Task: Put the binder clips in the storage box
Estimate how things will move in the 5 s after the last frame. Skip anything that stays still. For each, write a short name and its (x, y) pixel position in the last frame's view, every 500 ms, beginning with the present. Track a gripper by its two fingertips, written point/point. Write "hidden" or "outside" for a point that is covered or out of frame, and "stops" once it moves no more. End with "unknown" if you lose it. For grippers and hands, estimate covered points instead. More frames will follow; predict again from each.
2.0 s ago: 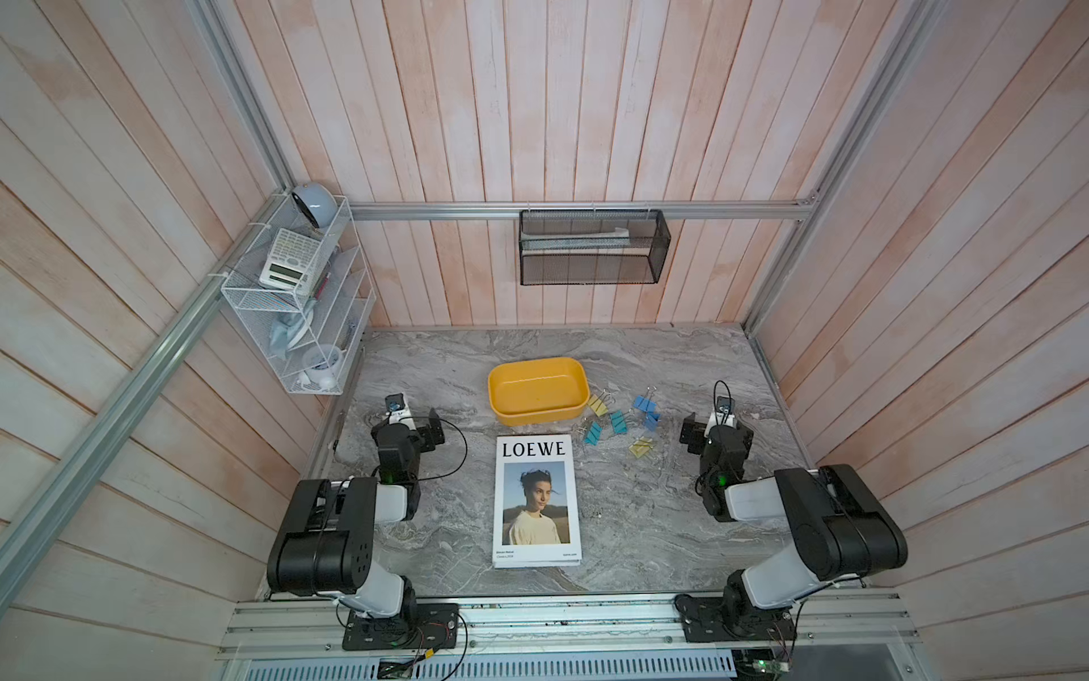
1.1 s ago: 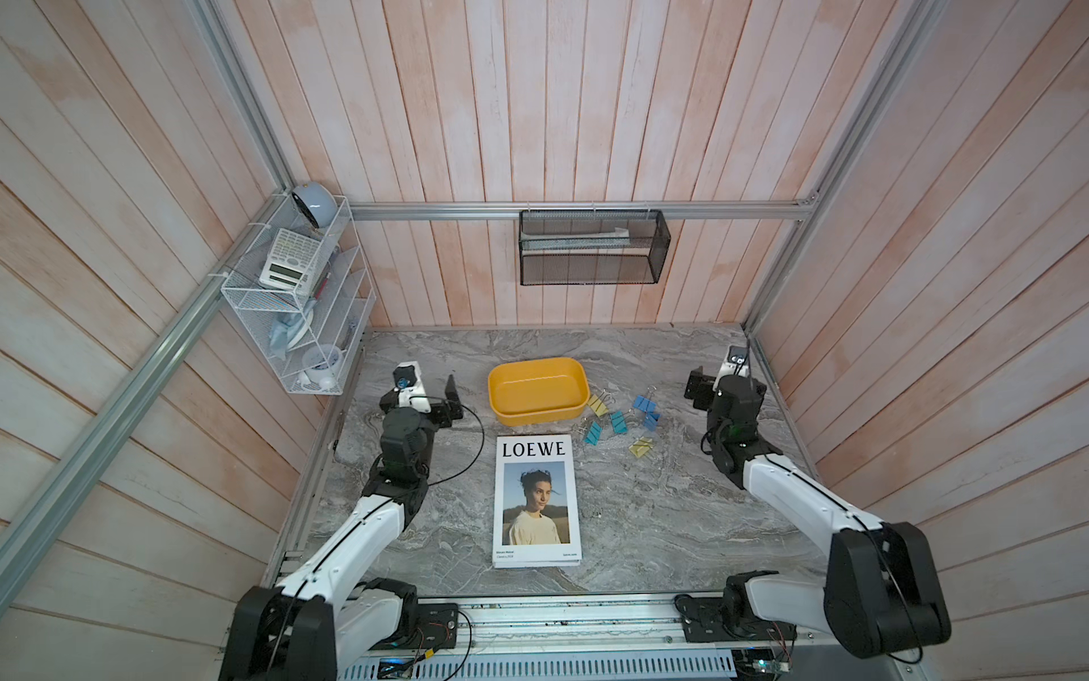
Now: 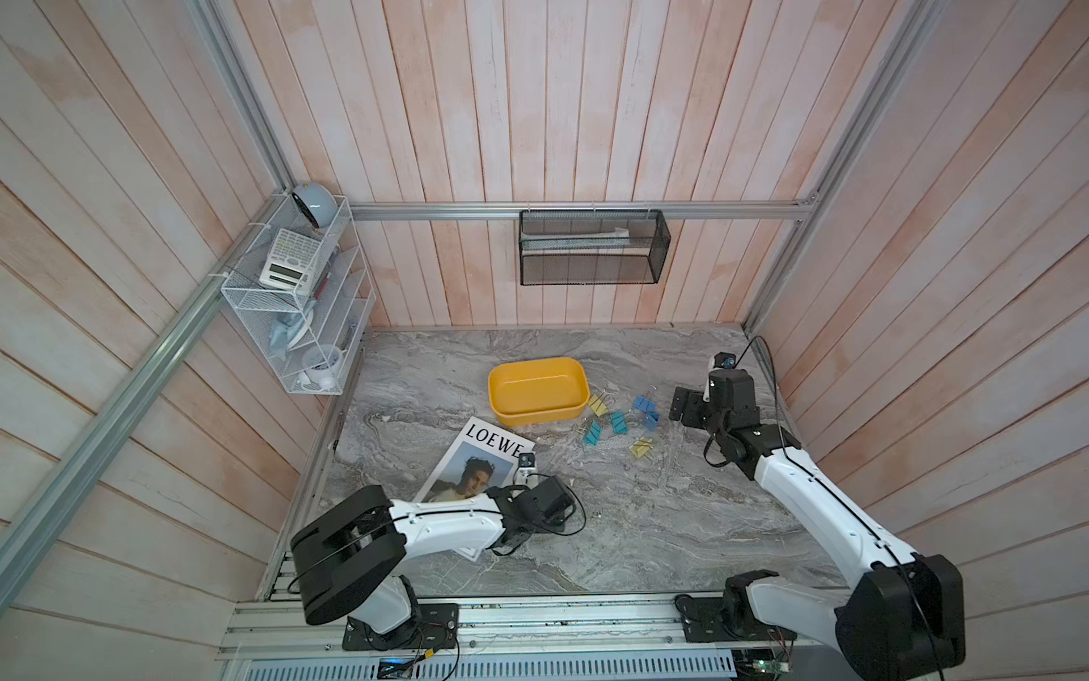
white LOEWE book: (470, 485) (410, 456) stops
yellow storage box: (539, 390) (539, 390) (539, 390) (539, 390) (541, 390) (544, 391) (548, 392) (551, 393) (546, 478) stops
robot's left gripper: (513, 509)/(556, 509) (436, 482)/(475, 462) (459, 399)/(494, 381) (486, 392)/(504, 384) (493, 397)/(501, 394) (494, 395)/(499, 393) (493, 394)/(497, 393) (498, 405)/(503, 403) (489, 492)/(494, 490) (483, 497)/(496, 492) (478, 495)/(500, 486)
robot's right gripper: (676, 396)/(719, 403) (615, 387)/(653, 386) (587, 374)/(622, 372) (580, 376)/(608, 374) (578, 383)/(590, 381) (582, 377)/(585, 377) (584, 377)/(586, 377) (601, 381)/(602, 381) (614, 478)/(616, 478) (619, 434)/(635, 432) (624, 413)/(638, 414)

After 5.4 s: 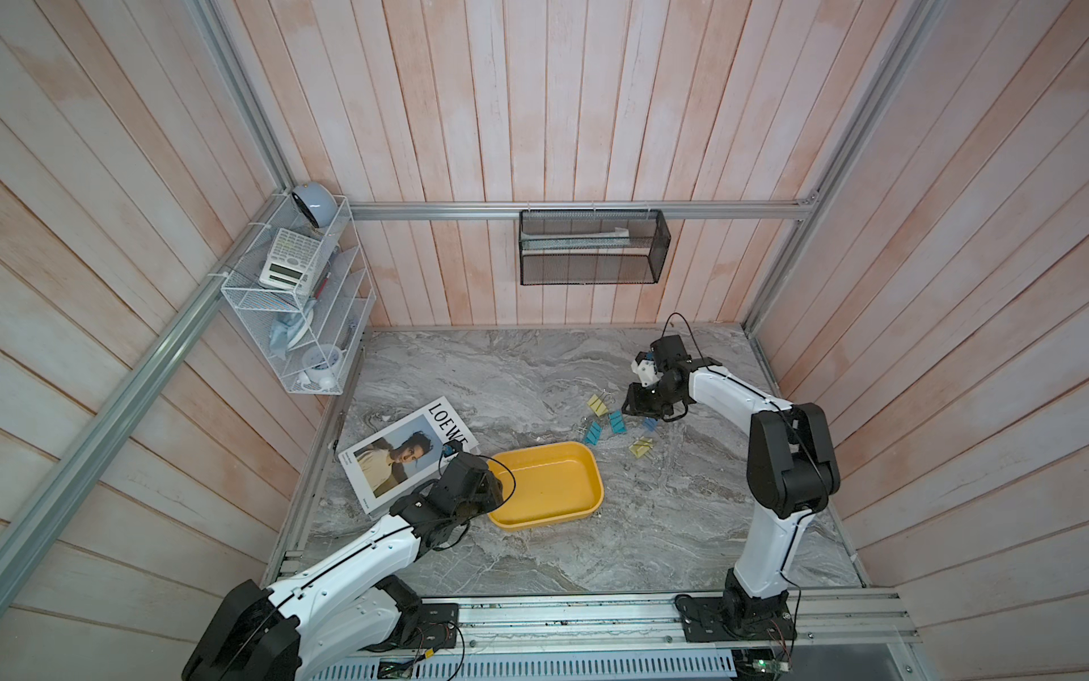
teal binder clip: (618, 422) (620, 421) (590, 415) (553, 444) (517, 482) stops
robot's right gripper: (622, 411)/(633, 412) (621, 415)/(621, 415) (610, 401)/(611, 401) (537, 457)/(538, 457) (519, 477)/(520, 477) (515, 468)/(530, 469) (590, 407)/(599, 407) (580, 422)/(581, 422) (576, 428)/(577, 428) (605, 417)/(605, 417) (599, 415)/(600, 415)

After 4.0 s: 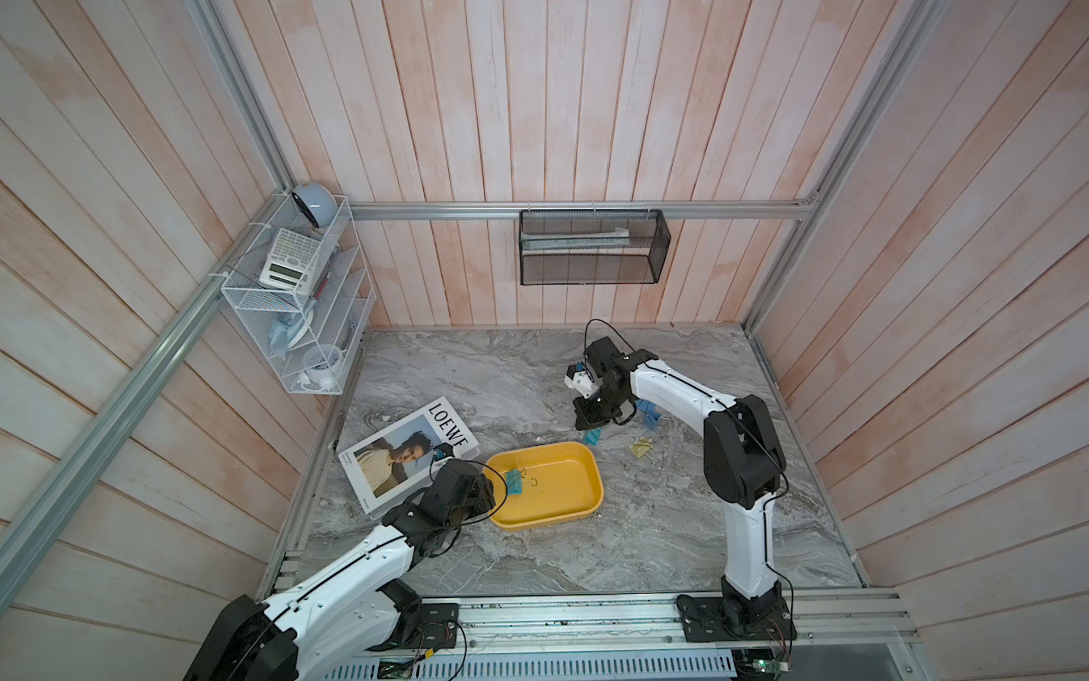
teal binder clip: (592, 434) (592, 433) (592, 433) (593, 436) (594, 442) (595, 448) (596, 451) (596, 451) (615, 419) (567, 449) (539, 465)
robot's right gripper: (576, 428)/(577, 428) (605, 417)/(605, 417) (599, 415)/(600, 415) (593, 431)/(593, 430) (611, 442)/(623, 441) (592, 427)/(603, 426) (592, 436)/(601, 436) (594, 442)/(597, 442) (615, 412)/(616, 412) (571, 445)/(573, 444) (537, 458)/(538, 458)

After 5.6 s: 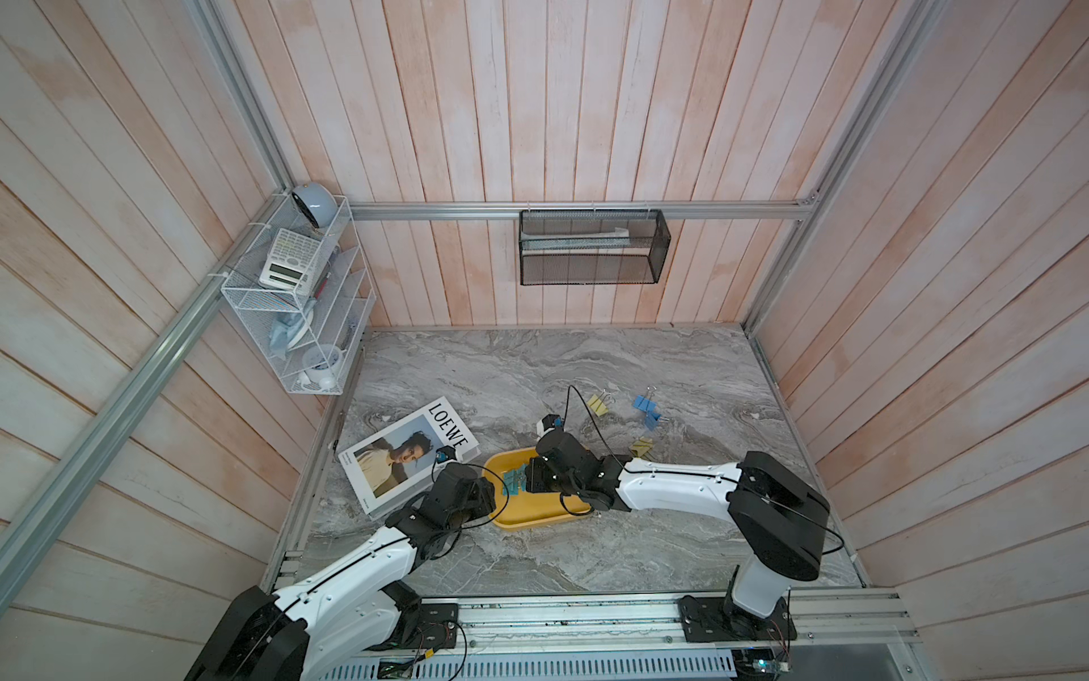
yellow binder clip: (597, 405) (597, 405) (597, 405) (597, 405) (597, 405) (597, 405) (597, 405) (602, 402) (580, 429) (546, 470) (537, 473)
robot's right gripper: (526, 470)/(527, 470) (528, 472)/(529, 472) (523, 469)/(524, 469) (523, 475)/(535, 475) (595, 398)/(608, 398) (603, 395)/(613, 397) (597, 393)/(601, 394) (606, 391)/(607, 391) (563, 430)/(564, 430) (550, 459)/(551, 459) (543, 464)/(544, 464)

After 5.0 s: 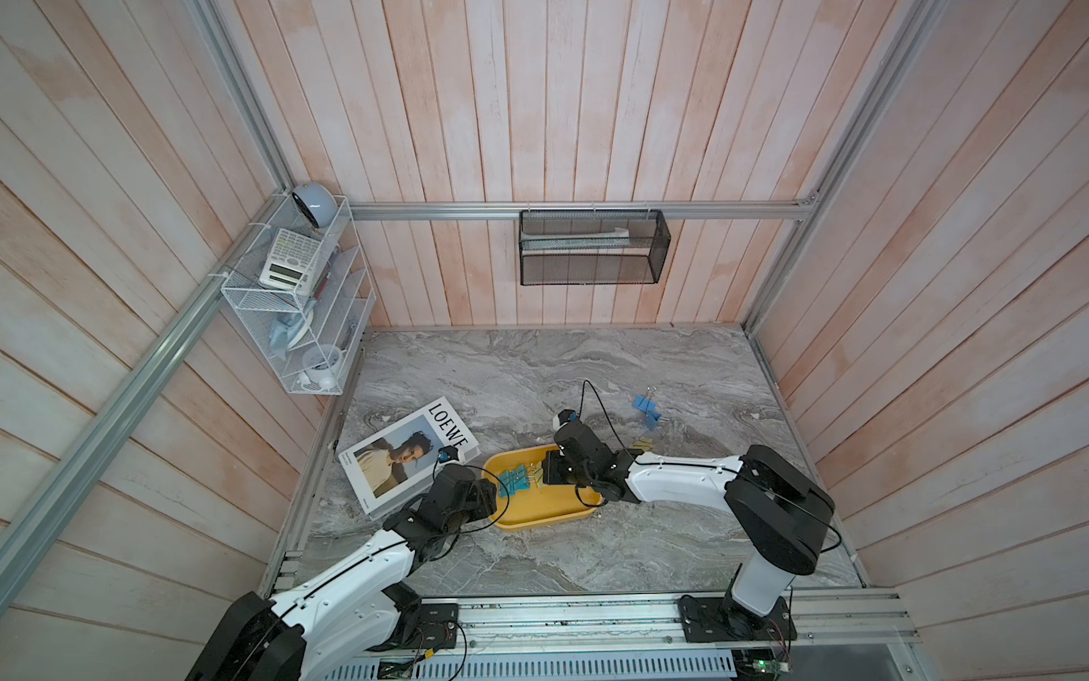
yellow binder clip: (642, 446) (642, 446) (642, 446) (642, 446) (642, 446) (642, 446) (641, 446) (640, 446) (632, 438) (592, 434) (558, 469)
robot's right gripper: (543, 464)/(544, 464) (534, 464)/(536, 464) (531, 464)/(539, 464) (553, 457)/(565, 457) (660, 453)/(671, 459) (646, 451)/(656, 457) (646, 444)/(655, 450) (644, 440)/(650, 444) (646, 437)/(647, 438) (589, 430)/(590, 430) (559, 463)/(560, 463)

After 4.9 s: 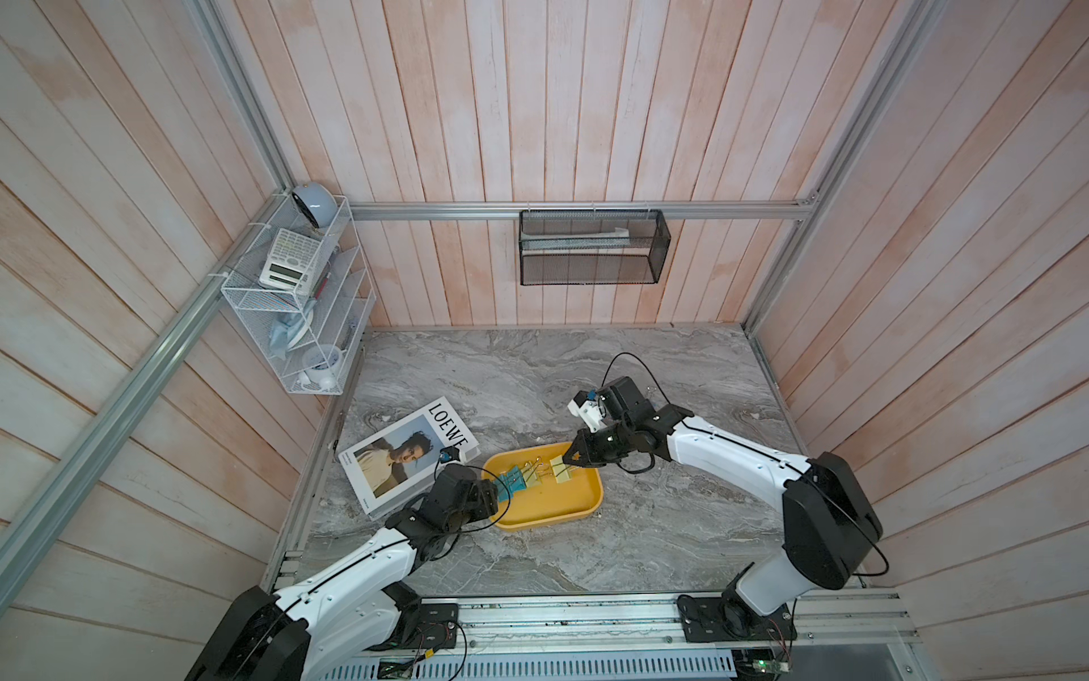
robot's right gripper: (564, 460)/(565, 460) (550, 461)/(551, 461) (547, 466)/(548, 466) (544, 461)/(553, 461) (612, 404)/(622, 407) (653, 392)/(664, 396) (645, 382)/(654, 387) (643, 386)/(646, 388) (641, 390)/(649, 395) (642, 400)/(647, 403) (646, 392)/(646, 393)

